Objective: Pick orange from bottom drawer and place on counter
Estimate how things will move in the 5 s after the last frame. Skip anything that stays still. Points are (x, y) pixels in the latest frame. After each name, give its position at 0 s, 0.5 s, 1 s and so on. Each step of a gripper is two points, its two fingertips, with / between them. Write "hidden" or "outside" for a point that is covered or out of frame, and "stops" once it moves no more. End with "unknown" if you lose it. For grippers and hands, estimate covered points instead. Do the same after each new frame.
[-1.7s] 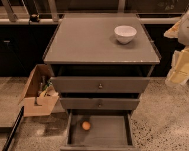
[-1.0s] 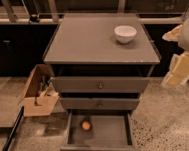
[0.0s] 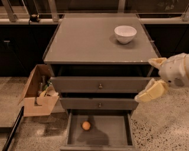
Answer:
white gripper with yellow fingers: (149, 61)/(136, 99) (143, 66)/(127, 101) (139, 69)/(123, 103) (137, 72)/(121, 104) (132, 74)/(120, 107) (125, 77)/(120, 111) (122, 79)/(119, 113) (120, 82)/(116, 116) (120, 90)/(113, 120) (118, 97)/(111, 125) (117, 102)/(109, 129)

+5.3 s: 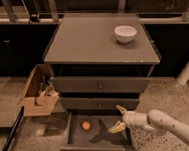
white gripper with yellow fingers: (116, 106)/(108, 131) (116, 108)/(107, 132) (115, 109)/(107, 132) (115, 110)/(105, 132) (115, 113)/(104, 133) (115, 116)/(103, 134) (113, 116)/(102, 134) (110, 115)/(100, 132) (108, 114)/(98, 132) (106, 114)/(97, 132) (105, 114)/(95, 132)

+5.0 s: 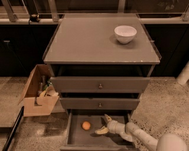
white gripper with yellow fingers: (105, 114)/(95, 132) (103, 115)/(93, 132) (101, 116)/(91, 133) (99, 115)/(89, 132) (96, 114)/(86, 132) (92, 114)/(84, 132) (91, 115)/(83, 130) (89, 117)/(84, 127) (88, 118)/(84, 126) (88, 118)/(84, 126) (86, 119)/(83, 127)

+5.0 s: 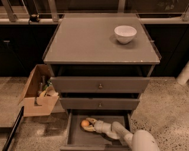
orange: (85, 124) (86, 123) (91, 117) (90, 119) (90, 120) (90, 120) (92, 119) (92, 116) (91, 112) (90, 109) (88, 102)
white gripper with yellow fingers: (86, 119)/(83, 127) (87, 117)/(84, 126) (92, 112)/(88, 122) (92, 114)/(87, 123) (92, 115)/(87, 124) (92, 115)/(87, 124) (93, 114)/(88, 124) (93, 110)/(87, 120) (92, 106)/(87, 117) (91, 102)/(85, 114) (88, 95)/(83, 109)

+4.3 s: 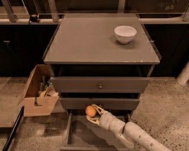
orange: (91, 111) (89, 104) (86, 98) (85, 93) (84, 90) (83, 79) (82, 68) (81, 57) (81, 51) (80, 47) (80, 44)
white gripper with yellow fingers: (92, 105)/(86, 116) (89, 98)/(84, 111) (86, 90)/(81, 105) (84, 86)/(79, 101) (84, 82)/(79, 98) (82, 71)/(78, 87) (81, 59)/(77, 76) (79, 48)/(77, 65) (79, 42)/(77, 59) (78, 38)/(77, 55) (77, 35)/(76, 52)

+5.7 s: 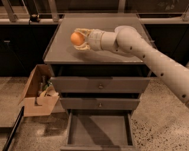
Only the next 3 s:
orange: (78, 39) (79, 34) (82, 30) (81, 30) (90, 28) (100, 24) (102, 20)
white gripper with yellow fingers: (75, 30)/(74, 46) (76, 25)/(76, 41) (80, 22)/(78, 37) (79, 22)/(77, 38) (81, 16)/(78, 44) (84, 10)/(79, 49) (83, 9)/(79, 49)

